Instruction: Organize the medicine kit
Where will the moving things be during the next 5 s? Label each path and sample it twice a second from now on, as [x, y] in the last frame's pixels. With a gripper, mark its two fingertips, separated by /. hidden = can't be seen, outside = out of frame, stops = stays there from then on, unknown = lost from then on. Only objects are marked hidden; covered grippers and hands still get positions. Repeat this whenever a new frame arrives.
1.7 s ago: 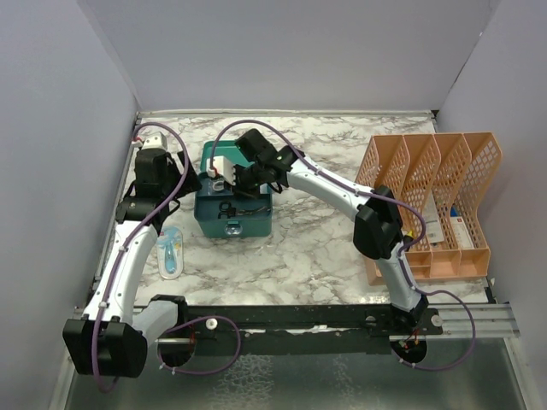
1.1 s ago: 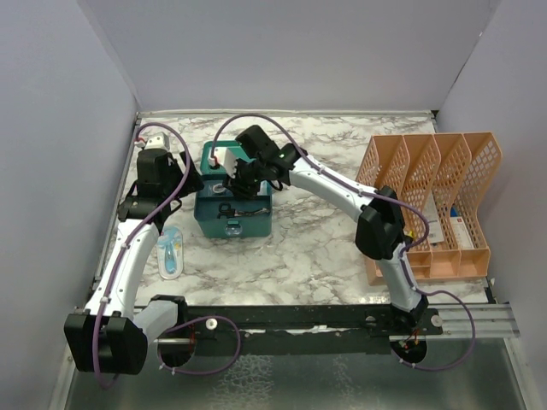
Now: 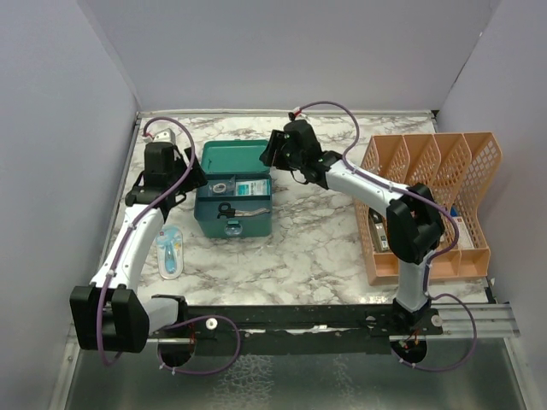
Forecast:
robot's left gripper: [181, 182]/[203, 174] [188, 188]/[201, 184] [191, 192]/[202, 189] [192, 192]/[203, 189] [192, 190]/[203, 188] [192, 190]/[203, 187] [184, 185]/[197, 182] [165, 172]/[181, 166] [161, 154]/[181, 146] [170, 168]/[192, 160] [180, 194]/[191, 189]
robot's right gripper: [262, 157]/[275, 160] [264, 155]/[275, 162] [264, 159]/[273, 166] [256, 158]/[263, 161] [252, 156]/[260, 153] [250, 155]/[257, 148] [250, 158]/[257, 148] [252, 160]/[259, 148] [256, 153]/[263, 137] [252, 135]/[263, 131] [248, 156]/[261, 161]

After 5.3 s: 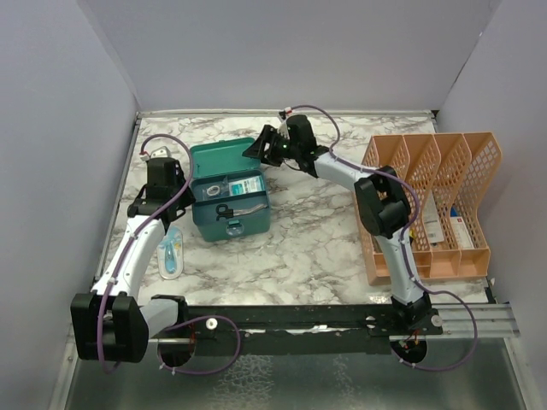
teal medicine kit box: [229, 190] [227, 180] [225, 178] [225, 178] [226, 184] [227, 190] [227, 190] [227, 190] [228, 190] [233, 193] [242, 200]
robot's left gripper: [182, 197]/[190, 194] [186, 195]/[193, 192] [185, 196]/[192, 193] [180, 193]/[187, 190] [172, 172]/[185, 166] [169, 150]/[180, 145] [181, 149]/[188, 146] [183, 153]/[188, 151] [184, 153]/[185, 153] [183, 147]/[184, 147] [200, 150]/[201, 150]
robot's right gripper: [243, 156]/[254, 161] [244, 151]/[251, 152] [246, 147]/[253, 143] [248, 149]/[255, 142] [248, 148]/[254, 140] [255, 148]/[261, 144] [261, 156]/[267, 154] [264, 157]/[269, 155] [267, 155]/[272, 154] [269, 141]/[279, 140] [262, 137]/[276, 134]

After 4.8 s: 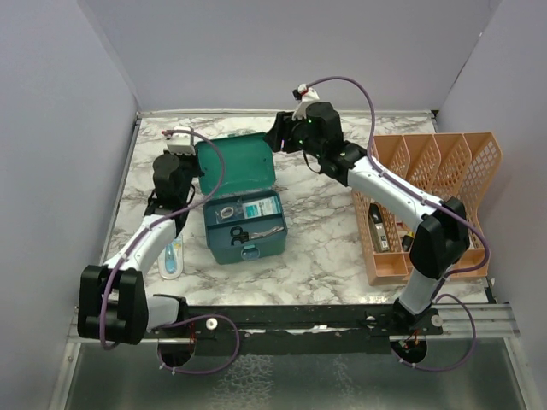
teal medicine kit box: [241, 198] [243, 202] [246, 204] [247, 205] [246, 206] [245, 218] [246, 226] [245, 226] [248, 210] [254, 195] [254, 195]
robot's left gripper: [195, 148]/[196, 148] [198, 153]/[199, 153] [203, 155]/[204, 155] [208, 155]/[208, 156] [182, 155]/[207, 163] [170, 153]/[198, 156] [192, 183]/[222, 180] [205, 219]/[230, 212] [211, 214]/[224, 208] [215, 199]/[233, 191] [204, 197]/[228, 190]
robot's right gripper: [264, 137]/[278, 135] [261, 148]/[275, 139] [260, 147]/[269, 125] [260, 167]/[261, 149] [261, 171]/[261, 158] [266, 201]/[263, 178] [279, 227]/[279, 208] [273, 215]/[284, 214] [273, 193]/[280, 194] [270, 168]/[284, 167] [286, 190]/[301, 192]

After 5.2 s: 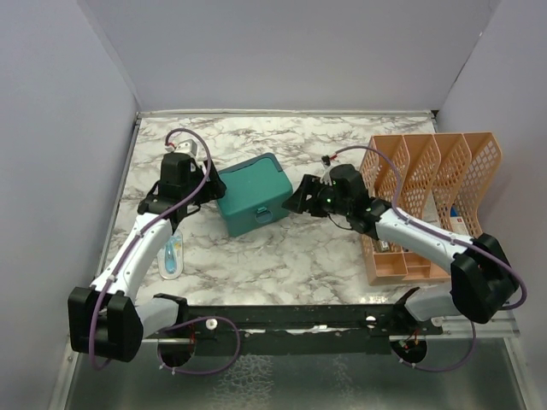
teal medicine kit box: [254, 195] [253, 195] [253, 195] [253, 195] [253, 195] [253, 195] [253, 195] [253, 195] [253, 194] [251, 190] [249, 184]
robot's right gripper: [283, 205]/[298, 207] [269, 213]/[280, 216] [258, 215]/[267, 218] [254, 213]/[261, 217] [255, 209]/[261, 214] [254, 207]/[260, 210] [252, 203]/[259, 204] [260, 208]/[267, 208] [262, 213]/[264, 213] [260, 207]/[262, 207] [260, 204]/[261, 203]

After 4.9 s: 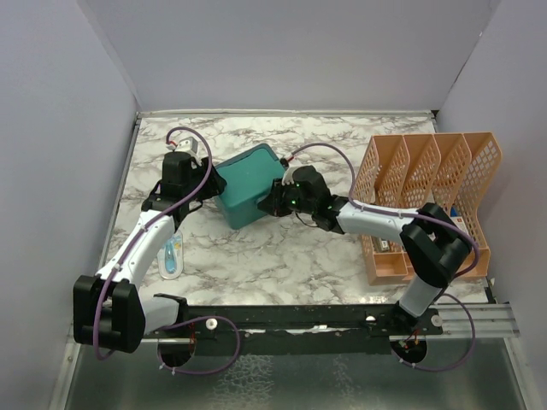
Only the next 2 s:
robot's left gripper: [212, 186]/[226, 183] [209, 187]/[228, 182] [181, 179]/[211, 174] [156, 177]/[192, 176] [146, 185]/[184, 185]
robot's right gripper: [260, 204]/[262, 204] [258, 195]/[260, 195] [286, 189]/[299, 184] [346, 186]/[366, 182] [405, 195]/[427, 194]

